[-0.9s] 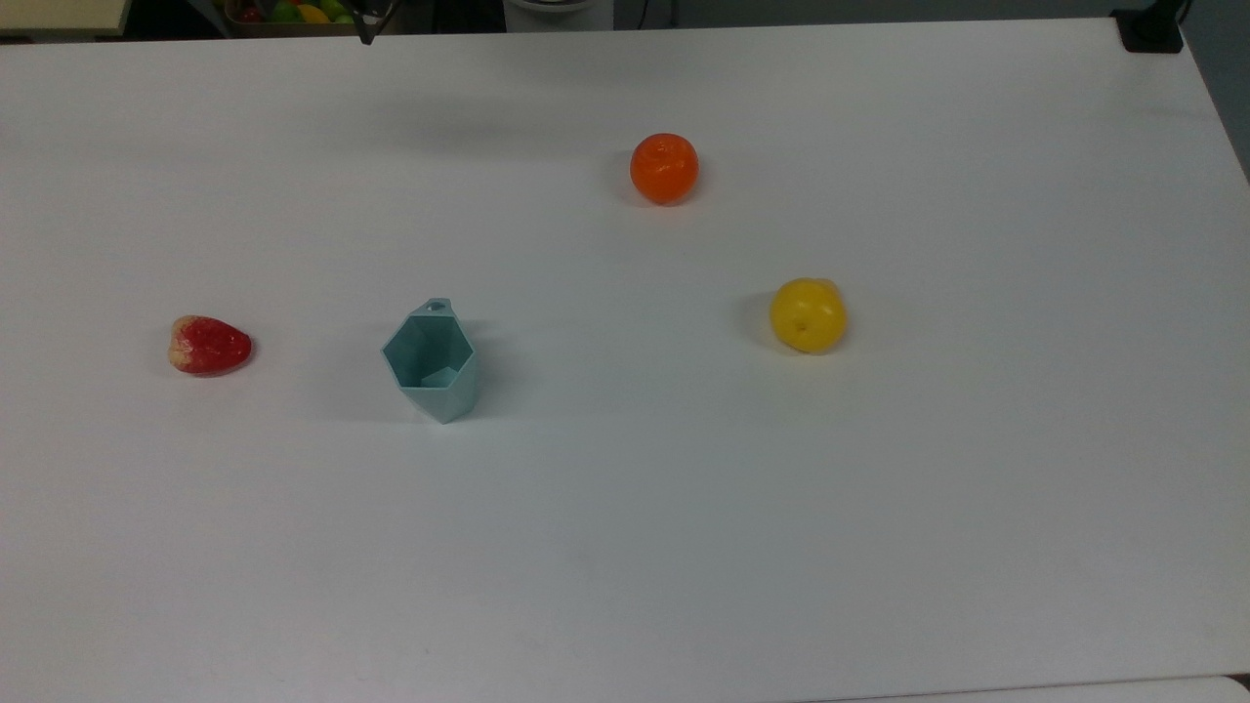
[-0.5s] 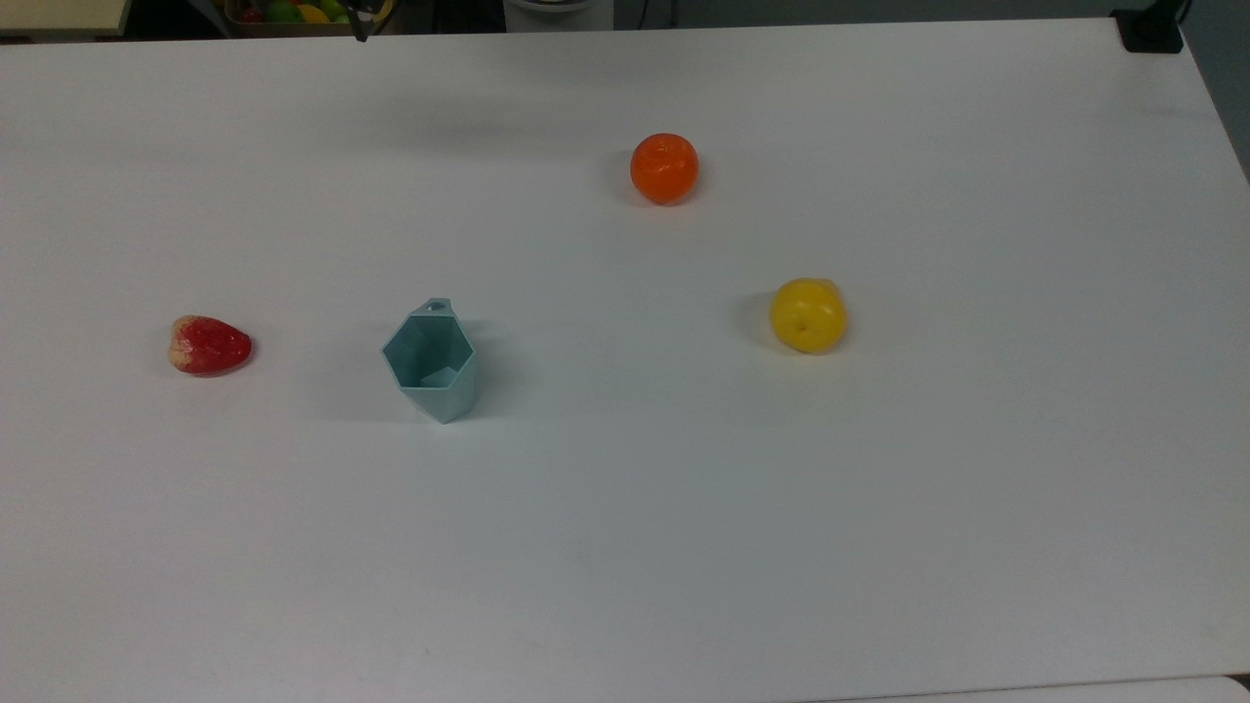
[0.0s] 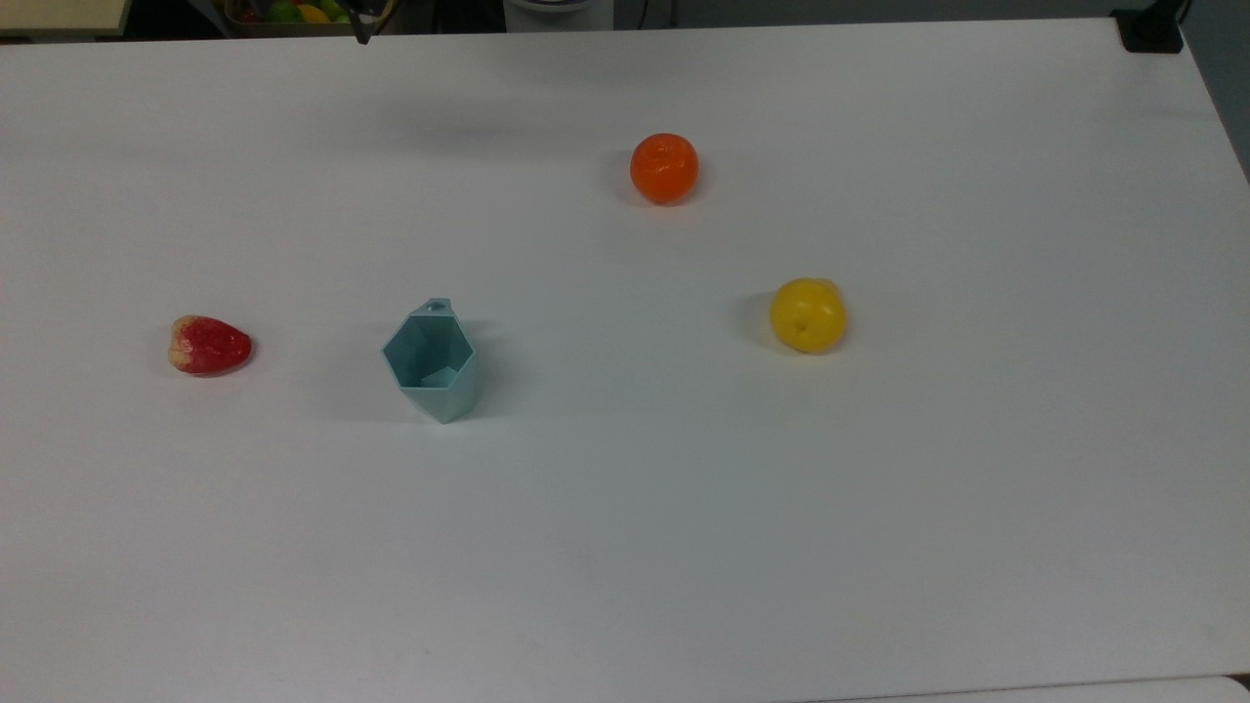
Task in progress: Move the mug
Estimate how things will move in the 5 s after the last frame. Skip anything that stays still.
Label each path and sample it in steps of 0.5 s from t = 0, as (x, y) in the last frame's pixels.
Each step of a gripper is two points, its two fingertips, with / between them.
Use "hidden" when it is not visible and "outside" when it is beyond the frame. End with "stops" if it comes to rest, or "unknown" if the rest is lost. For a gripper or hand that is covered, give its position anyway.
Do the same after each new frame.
teal hexagonal mug: (434, 363) (434, 363) (434, 363) (434, 363) (434, 363) (434, 363) (428, 361) (419, 365) (411, 349) (409, 304) (416, 228)
gripper: (269, 13)/(362, 38) (281, 97)/(373, 118) (315, 190)/(404, 205) (356, 269)/(443, 280) (381, 285)/(465, 296) (395, 307)/(465, 318) (418, 316)/(450, 321) (423, 318)/(444, 321) (418, 317)/(440, 321) (415, 257)/(437, 261) (424, 182)/(445, 186)

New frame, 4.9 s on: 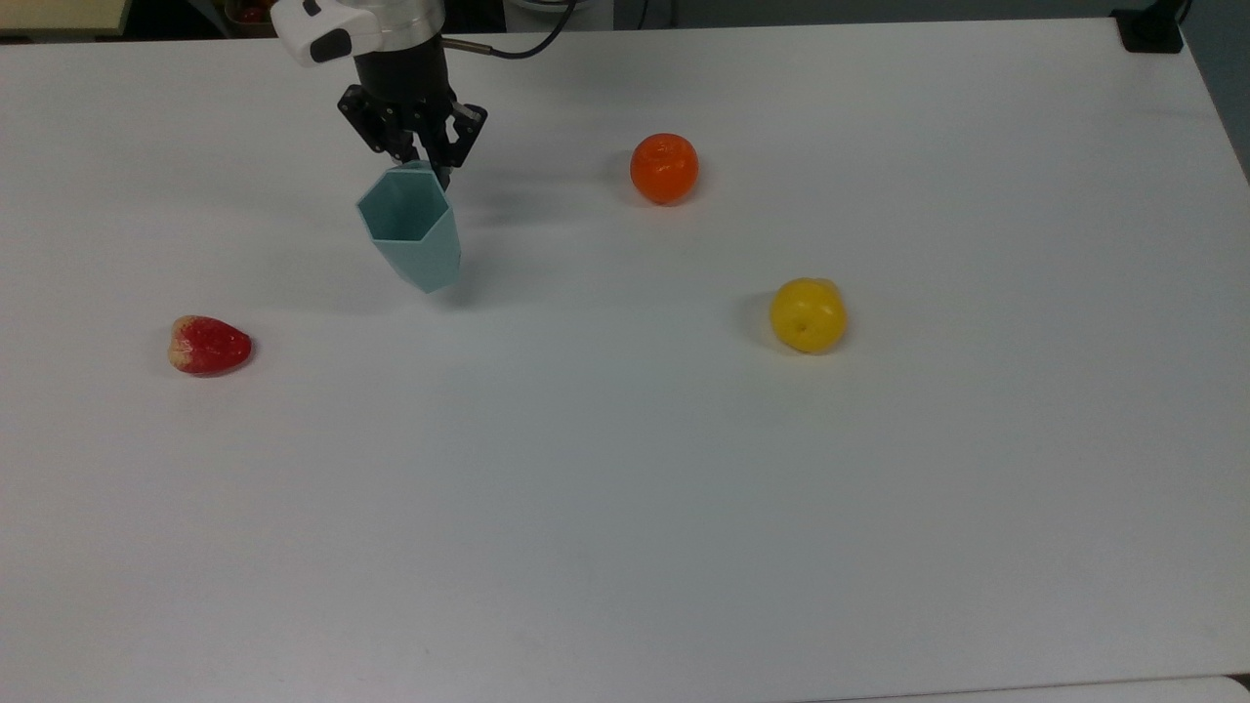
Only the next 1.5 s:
teal hexagonal mug: (412, 228) (435, 224) (449, 223) (458, 220)
gripper: (418, 185)/(440, 189) (443, 179)/(464, 183) (456, 179)/(476, 182) (445, 176)/(489, 183)

